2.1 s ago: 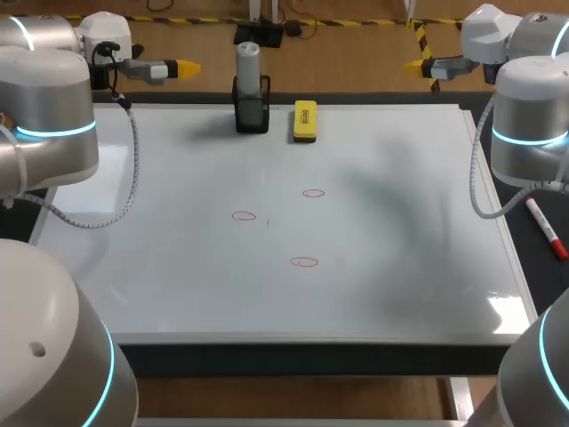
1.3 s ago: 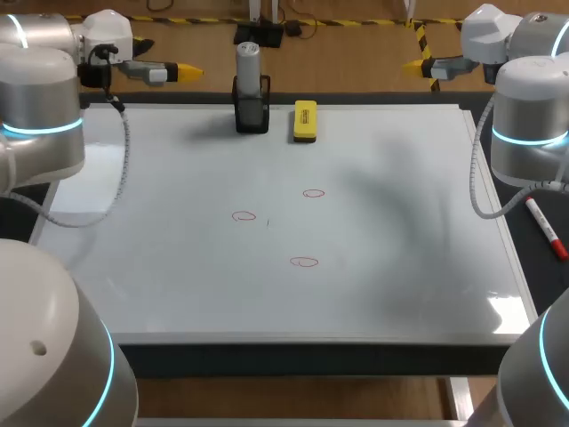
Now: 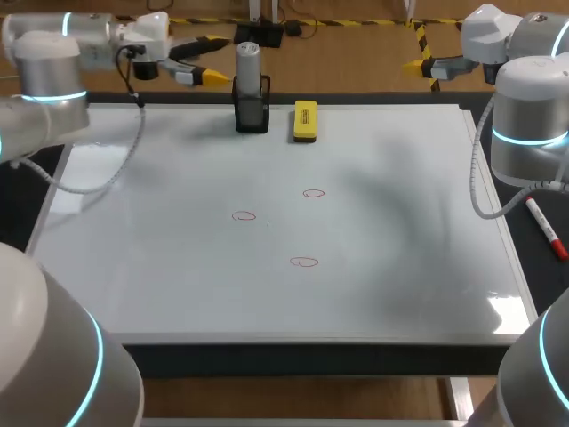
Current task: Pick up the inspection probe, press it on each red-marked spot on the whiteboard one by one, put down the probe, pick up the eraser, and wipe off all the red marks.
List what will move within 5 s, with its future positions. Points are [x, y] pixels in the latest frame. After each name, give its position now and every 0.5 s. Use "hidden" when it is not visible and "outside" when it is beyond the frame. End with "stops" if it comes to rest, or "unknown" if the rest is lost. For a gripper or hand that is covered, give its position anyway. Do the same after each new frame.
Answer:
grey inspection probe: [250, 85] [250, 85] [250, 85] [250, 85] [249, 79] [247, 62] [243, 43] [224, 32] [190, 44] [166, 65] [153, 78]
robot's left gripper: [229, 58] [246, 59] [261, 61] [258, 60] [255, 57] [254, 39] [251, 17] [231, 2] [194, 18] [170, 41] [156, 52]

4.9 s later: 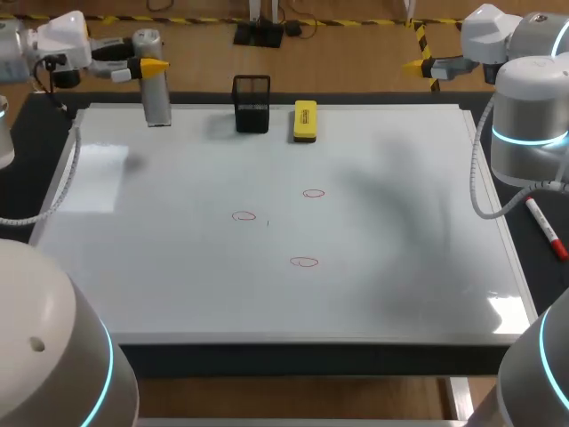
robot's right gripper: [431, 48] [431, 48] [415, 52] [391, 48] [365, 58] [344, 75] [336, 79] [336, 79] [328, 89] [314, 102] [313, 115]

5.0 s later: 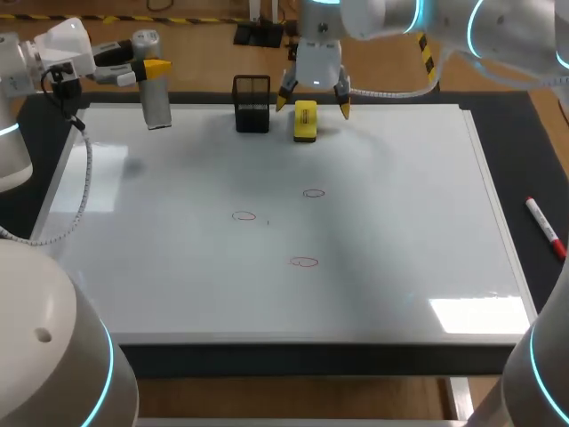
grey inspection probe: [153, 80] [153, 80] [153, 80] [153, 80] [153, 80] [153, 80] [154, 80] [158, 81] [173, 90] [203, 109] [224, 130]
yellow whiteboard eraser: [305, 121] [308, 121] [318, 121] [339, 122] [364, 126] [400, 144] [421, 154] stops
robot's left gripper: [156, 53] [156, 53] [156, 53] [156, 53] [156, 53] [156, 53] [156, 53] [156, 53] [178, 61] [212, 80] [231, 105]
robot's right gripper: [313, 115] [312, 121] [311, 119] [331, 114] [367, 127] [405, 145] [424, 155] stops

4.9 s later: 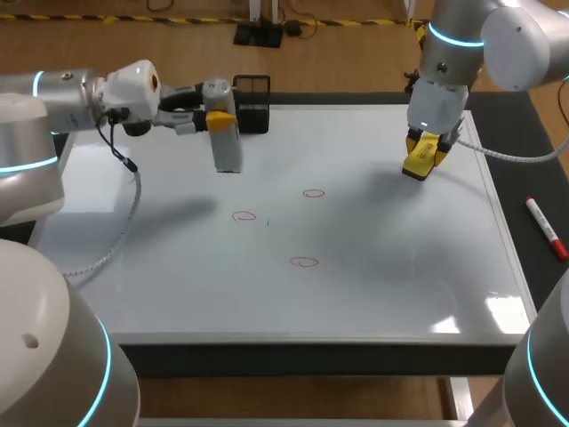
grey inspection probe: [223, 126] [229, 145] [235, 162] [236, 170] [238, 175] [238, 176] [238, 177] [236, 170] [218, 147] [182, 122] [145, 117]
robot's left gripper: [228, 101] [234, 122] [241, 139] [243, 148] [244, 152] [245, 154] [245, 155] [245, 153] [226, 125] [188, 99] [149, 92]

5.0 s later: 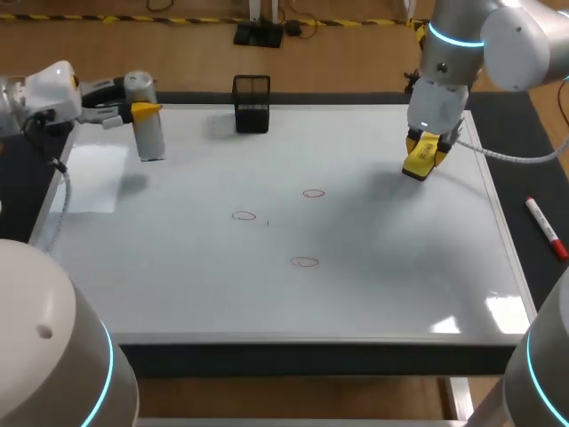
grey inspection probe: [145, 117] [133, 120] stops
yellow whiteboard eraser: [423, 156] [423, 156] [389, 161] [336, 174] [289, 190] [250, 201] [230, 207] [221, 211] [221, 215] [233, 215] [250, 214]
robot's left gripper: [149, 92] [135, 96] stops
robot's right gripper: [426, 156] [426, 156] [391, 158] [338, 173] [289, 188] [250, 197] [226, 203] [219, 208] [222, 212] [234, 213] [253, 211]

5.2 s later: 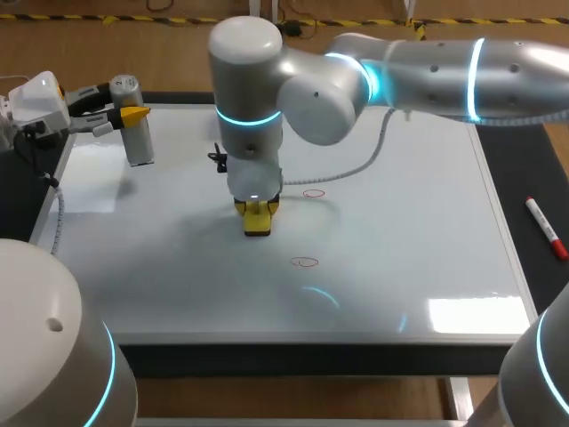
grey inspection probe: [133, 121] [133, 121] [133, 121] [133, 121] [133, 121] [133, 121] [145, 119] [173, 115] [228, 112] [270, 122] [299, 135]
yellow whiteboard eraser: [257, 213] [284, 192] [310, 170] [342, 151] [388, 145] [411, 145] stops
robot's left gripper: [135, 96] [135, 96] [135, 96] [135, 96] [135, 96] [135, 96] [137, 96] [179, 89] [237, 88] [280, 99] [308, 114]
robot's right gripper: [259, 210] [261, 203] [289, 171] [347, 147] [395, 143] [417, 146] stops

